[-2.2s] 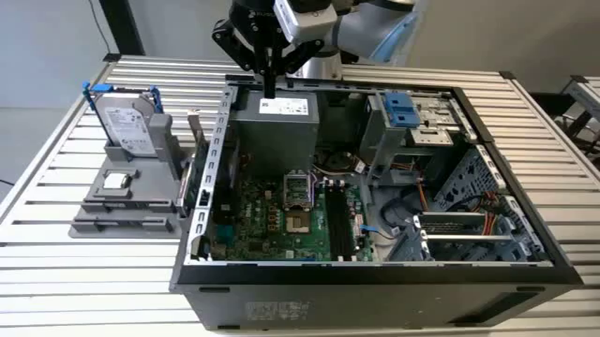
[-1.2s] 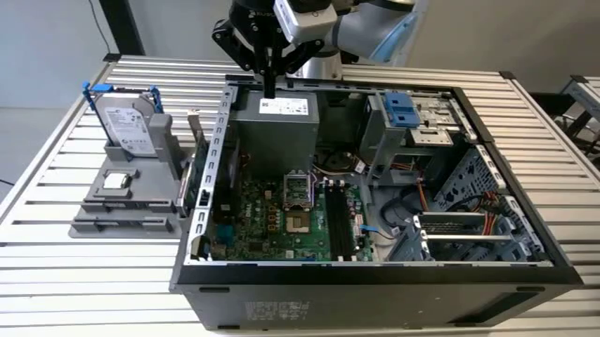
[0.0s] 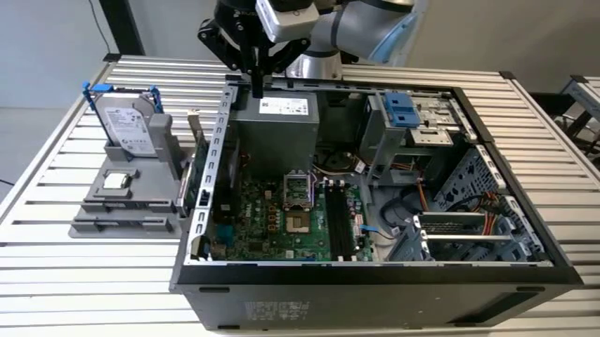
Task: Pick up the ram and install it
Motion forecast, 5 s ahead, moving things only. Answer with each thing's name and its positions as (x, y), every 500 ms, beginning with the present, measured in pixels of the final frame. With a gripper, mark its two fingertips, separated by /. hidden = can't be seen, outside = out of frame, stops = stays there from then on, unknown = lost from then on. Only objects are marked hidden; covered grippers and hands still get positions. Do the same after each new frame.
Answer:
gripper: (257, 93)/(257, 93) (239, 92)/(239, 92) (232, 92)/(232, 92) (226, 92)/(226, 92) (219, 92)/(219, 92) (209, 91)/(209, 91) (200, 91)/(200, 91) (190, 91)/(190, 91) (180, 90)/(180, 90) (170, 90)/(170, 90) (157, 90)/(157, 90)

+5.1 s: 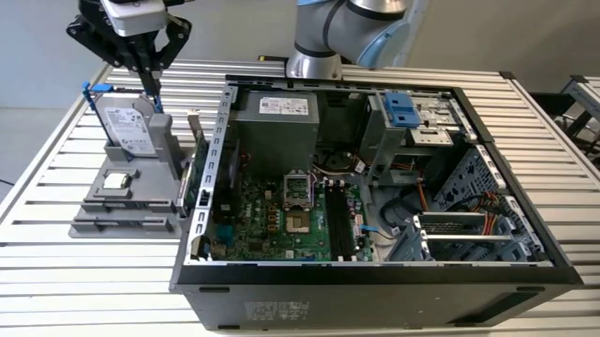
gripper: (155, 90)/(155, 90) (142, 89)/(142, 89) (129, 89)/(129, 89) (117, 88)/(117, 88) (106, 88)/(106, 88) (98, 88)/(98, 88) (97, 88)/(97, 88) (93, 96)/(93, 96) (88, 104)/(88, 104) (83, 111)/(83, 111) (77, 115)/(77, 115)

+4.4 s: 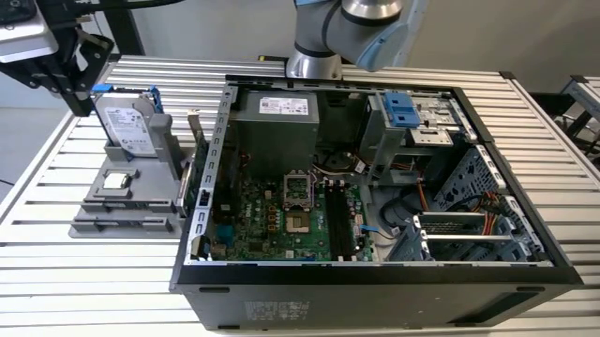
gripper: (84, 110)/(84, 110) (79, 114)/(79, 114) (71, 115)/(71, 115) (69, 116)/(69, 116) stops

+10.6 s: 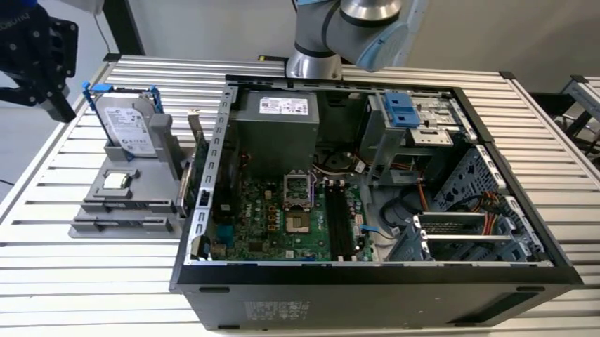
gripper: (64, 116)/(64, 116) (63, 116)/(63, 116) (63, 116)/(63, 116) (63, 116)/(63, 116) (62, 116)/(62, 116) (62, 116)/(62, 116) (63, 116)/(63, 116) (69, 85)/(45, 134) (70, 85)/(46, 134) (67, 85)/(42, 135) (69, 88)/(43, 138)

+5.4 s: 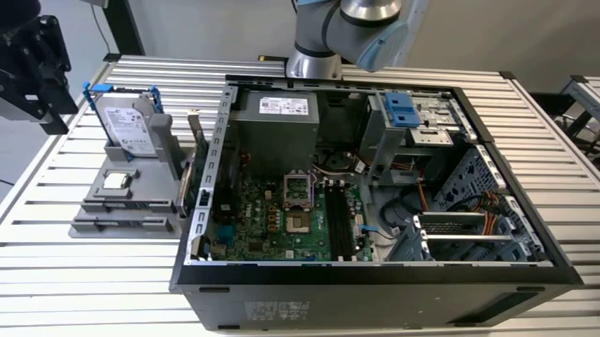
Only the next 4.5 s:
gripper: (69, 89)/(44, 139) (71, 92)/(46, 141) (75, 97)/(50, 146) (77, 101)/(53, 150) (77, 101)/(53, 150) (80, 105)/(56, 154) (83, 110)/(60, 159) (86, 115)/(64, 164) (88, 121)/(67, 171) (90, 130)/(69, 180)

